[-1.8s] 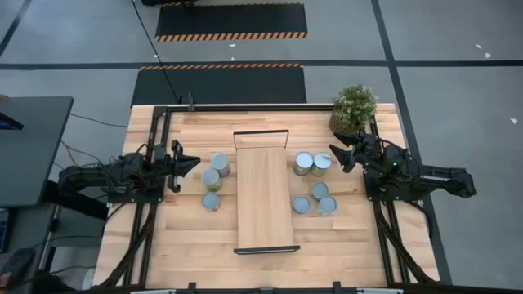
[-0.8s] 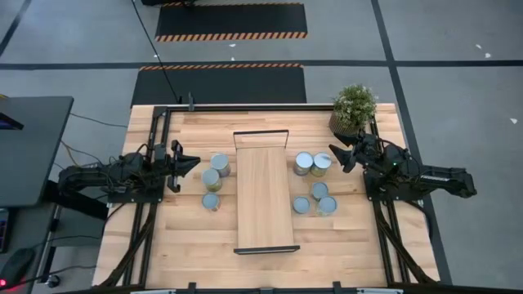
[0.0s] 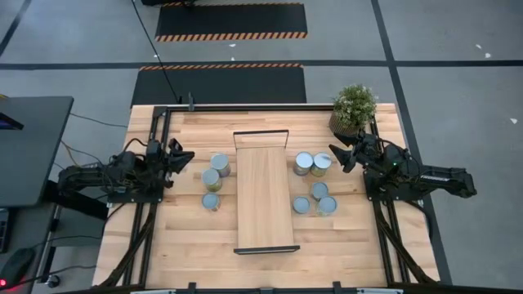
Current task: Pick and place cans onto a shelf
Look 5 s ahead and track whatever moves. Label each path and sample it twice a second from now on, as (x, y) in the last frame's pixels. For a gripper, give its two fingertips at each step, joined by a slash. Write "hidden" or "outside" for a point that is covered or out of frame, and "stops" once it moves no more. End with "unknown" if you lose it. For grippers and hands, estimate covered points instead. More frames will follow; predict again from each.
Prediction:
green-label can: (212, 180) (212, 180) (212, 180) (212, 180) (214, 180) (218, 181) (225, 184) stops
robot's left gripper: (195, 154)/(195, 155) (209, 158)/(210, 161) (209, 160)/(213, 173) (197, 171)/(202, 186) (199, 175)/(202, 190) (210, 173)/(214, 188) (219, 176)/(223, 191) (222, 177)/(225, 193) (221, 176)/(226, 191) (221, 178)/(225, 193) (217, 177)/(223, 194)

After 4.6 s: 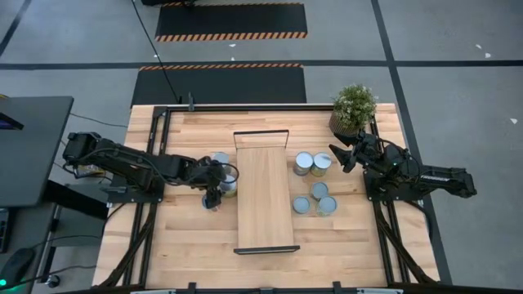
green-label can: (228, 185) (228, 185) (228, 185) (228, 186) (229, 189) (243, 178) (259, 167) (276, 159) (278, 160) stops
robot's left gripper: (220, 178)/(224, 193) (216, 177)/(223, 194) (217, 175)/(223, 194) (226, 177)/(228, 197) (228, 181)/(229, 197) (228, 173)/(231, 189) (256, 158)/(260, 173) (272, 152)/(275, 167) (276, 153)/(278, 170) (275, 148)/(277, 168) (270, 148)/(272, 169)

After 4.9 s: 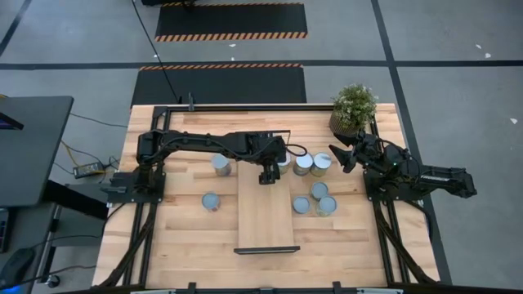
grey-label can: (221, 164) (221, 164) (221, 164) (221, 164) (222, 164) (224, 164) (223, 164) (225, 165) (242, 167) (247, 165) (253, 163)
robot's left gripper: (274, 150)/(275, 171) (249, 153)/(251, 173) (223, 160)/(229, 179) (201, 164)/(211, 180) (211, 159)/(220, 174) (219, 156)/(228, 172) (221, 154)/(229, 169) (220, 150)/(226, 166) (247, 156)/(249, 172) (257, 152)/(259, 170) (256, 149)/(259, 168)

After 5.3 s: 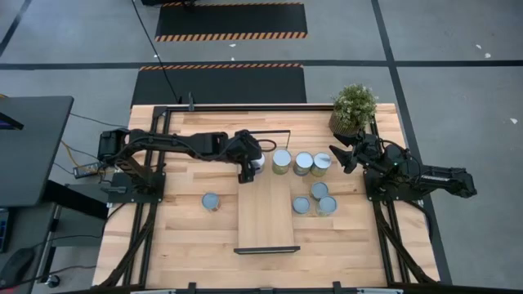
robot's left gripper: (257, 150)/(259, 168) (256, 150)/(258, 168) (256, 150)/(258, 169) (258, 147)/(260, 168) (267, 153)/(267, 176) (275, 164)/(274, 186) (269, 173)/(266, 195) (245, 174)/(245, 190) (235, 169)/(236, 184) (232, 170)/(232, 185) (228, 172)/(229, 187)
robot's right gripper: (329, 145)/(333, 134) (329, 145)/(333, 134) (329, 145)/(333, 134) (329, 145)/(333, 134) (329, 145)/(333, 134) (329, 145)/(333, 134) (329, 144)/(334, 133) (325, 147)/(329, 135) (309, 154)/(314, 140) (294, 164)/(297, 148) (288, 174)/(290, 157)

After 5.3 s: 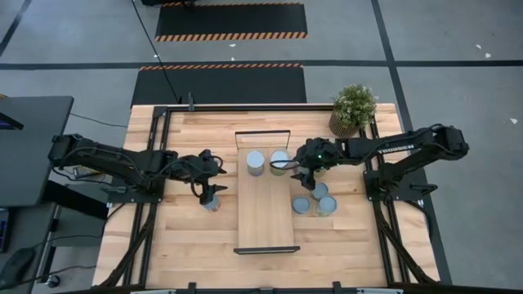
grey-label can: (303, 163) (303, 163) (303, 163) (303, 163) (303, 164) (301, 166) (297, 172) (283, 192) stops
robot's right gripper: (290, 178)/(293, 161) (283, 174)/(284, 156) (292, 173)/(294, 155) (293, 170)/(296, 149) (294, 168)/(302, 150) (299, 172)/(304, 155) (298, 178)/(299, 160) (285, 199)/(284, 180) (278, 203)/(278, 184) (281, 201)/(280, 180) (283, 199)/(282, 177)

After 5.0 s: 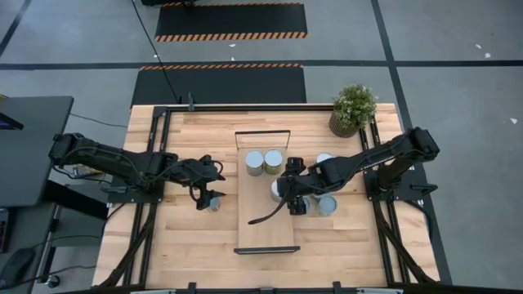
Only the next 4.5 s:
grey-label can: (279, 190) (279, 188) (278, 186) (278, 184) (277, 181) stops
robot's right gripper: (283, 199)/(282, 177) (289, 190)/(291, 169) (290, 188)/(292, 167) (283, 199)/(286, 178) (279, 190)/(280, 170) (277, 186)/(279, 165) (294, 178)/(297, 158) (311, 163)/(321, 146) (316, 163)/(327, 148) (320, 168)/(333, 154)

